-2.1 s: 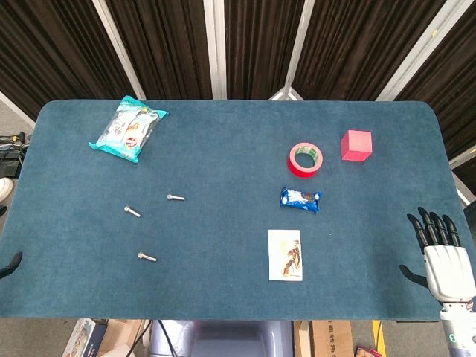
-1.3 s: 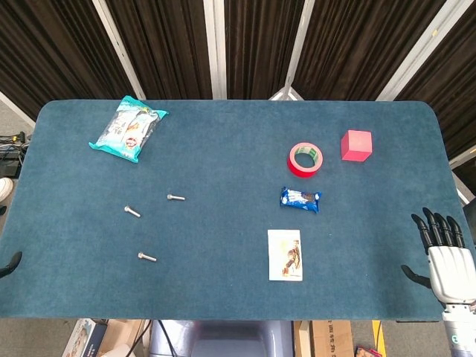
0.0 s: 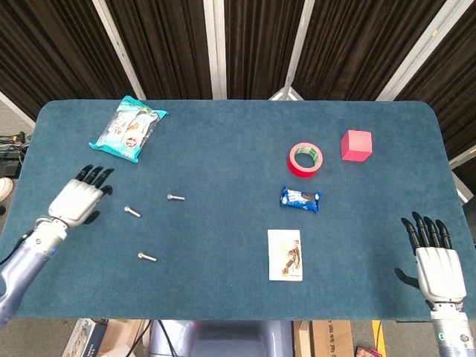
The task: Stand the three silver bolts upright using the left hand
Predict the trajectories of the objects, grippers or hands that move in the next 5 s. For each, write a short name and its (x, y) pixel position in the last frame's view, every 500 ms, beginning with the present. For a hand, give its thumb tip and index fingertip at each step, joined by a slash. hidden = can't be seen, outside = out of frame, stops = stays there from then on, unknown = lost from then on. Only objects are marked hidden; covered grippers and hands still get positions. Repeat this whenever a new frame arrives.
left robot hand: (98, 212)/(111, 193) (120, 213)/(129, 199) (130, 215)/(137, 204) (137, 217)/(144, 207) (138, 218)/(143, 210) (138, 219)/(141, 212) (138, 219)/(139, 214) (136, 217)/(137, 213) (136, 216)/(137, 212) (136, 211)/(138, 207) (135, 208)/(136, 203)
right robot hand: (396, 269)/(402, 219) (396, 268)/(403, 218) (395, 267)/(404, 217) (396, 266)/(404, 216) (395, 266)/(405, 216) (395, 265)/(407, 215) (396, 263)/(409, 214) (397, 262)/(411, 213) stops

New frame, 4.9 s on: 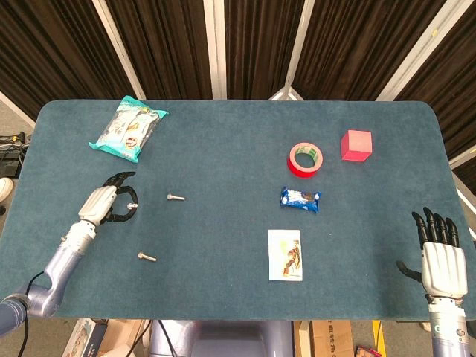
silver bolt: (132, 206) (133, 205) (132, 210) (131, 213) stops
left robot hand: (135, 208)/(136, 203) (135, 208)/(135, 202) (133, 211)/(134, 207) (130, 214)/(132, 210) (128, 216)/(129, 212) (129, 219)/(130, 209) (126, 216)/(129, 193) (133, 192)/(138, 167) (184, 197)/(190, 176) (183, 200)/(187, 185) (179, 202)/(183, 190)
right robot hand: (397, 261)/(413, 213) (398, 260)/(416, 211) (397, 260)/(414, 211) (396, 260)/(414, 212) (396, 260)/(412, 212) (396, 260)/(413, 212) (396, 260)/(412, 212) (400, 260)/(416, 212) (402, 260)/(419, 211) (405, 260)/(423, 211) (405, 260)/(423, 212)

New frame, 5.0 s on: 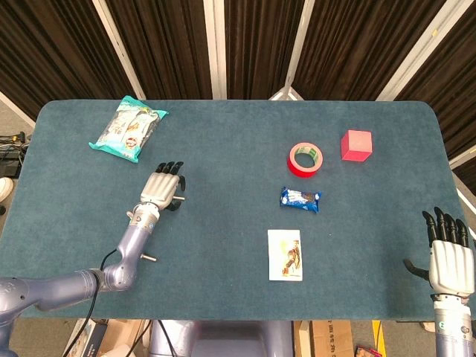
silver bolt: (176, 198) (176, 198) (176, 198) (176, 198) (179, 197) (182, 196) (188, 193) (192, 192) (192, 193) (191, 195) (188, 196)
left robot hand: (179, 202)/(183, 190) (181, 205)/(183, 196) (180, 203)/(181, 197) (181, 202)/(182, 197) (184, 201)/(184, 196) (187, 199)/(188, 194) (191, 195)/(193, 190) (193, 193)/(194, 188) (193, 195)/(194, 189) (192, 196)/(193, 191) (190, 197)/(190, 192)

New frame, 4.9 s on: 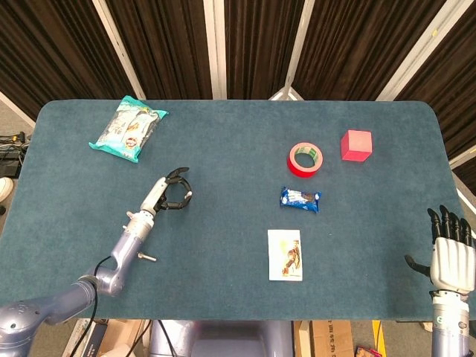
left robot hand: (190, 197)/(190, 192) (190, 198)/(189, 193) (190, 201)/(188, 195) (192, 204)/(190, 195) (199, 203)/(199, 187) (194, 195)/(195, 181) (171, 217)/(172, 205) (157, 237)/(158, 228) (154, 253)/(158, 241) (151, 258)/(155, 248) (152, 263)/(158, 252)

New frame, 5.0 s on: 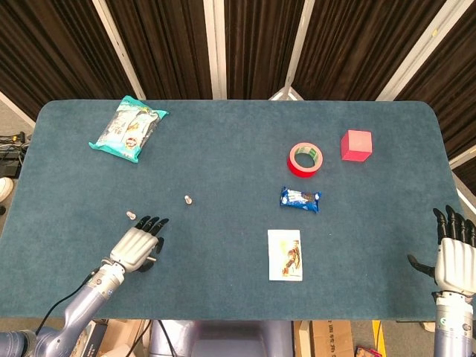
silver bolt: (147, 257) (147, 257) (147, 257) (147, 257) (147, 257) (147, 257) (149, 257) (155, 258) (165, 260) (173, 262) (177, 259)
left robot hand: (152, 263)/(158, 252) (152, 264)/(157, 255) (155, 263)/(157, 256) (155, 262)/(155, 257) (155, 262)/(155, 257) (155, 262)/(155, 257) (156, 261)/(157, 257) (161, 262)/(163, 258) (169, 264)/(171, 259) (177, 265)/(178, 260) (178, 262)/(179, 257)
right robot hand: (408, 255)/(434, 209) (409, 255)/(435, 209) (407, 256)/(431, 209) (402, 258)/(422, 210) (403, 258)/(424, 210) (403, 257)/(425, 210) stops

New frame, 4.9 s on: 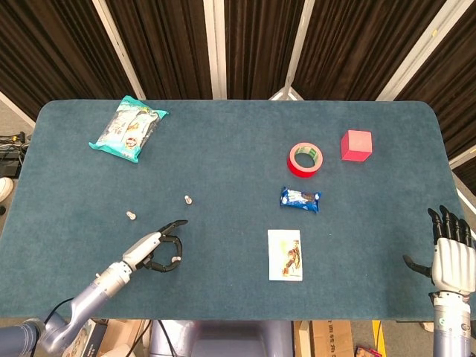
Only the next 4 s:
silver bolt: (176, 259) (178, 260) (176, 262) (175, 265) (174, 268) stops
left robot hand: (178, 262)/(179, 257) (178, 263)/(180, 257) (177, 265)/(178, 260) (175, 268)/(176, 262) (174, 272)/(175, 264) (173, 276)/(183, 256) (174, 266)/(187, 237) (132, 251)/(138, 219) (70, 242)/(66, 208)
right robot hand: (404, 256)/(428, 210) (404, 256)/(428, 210) (404, 256)/(428, 210) (404, 256)/(428, 210) (404, 256)/(428, 210) (404, 256)/(428, 210) (403, 257)/(426, 211) (401, 258)/(422, 211) (399, 260)/(417, 210)

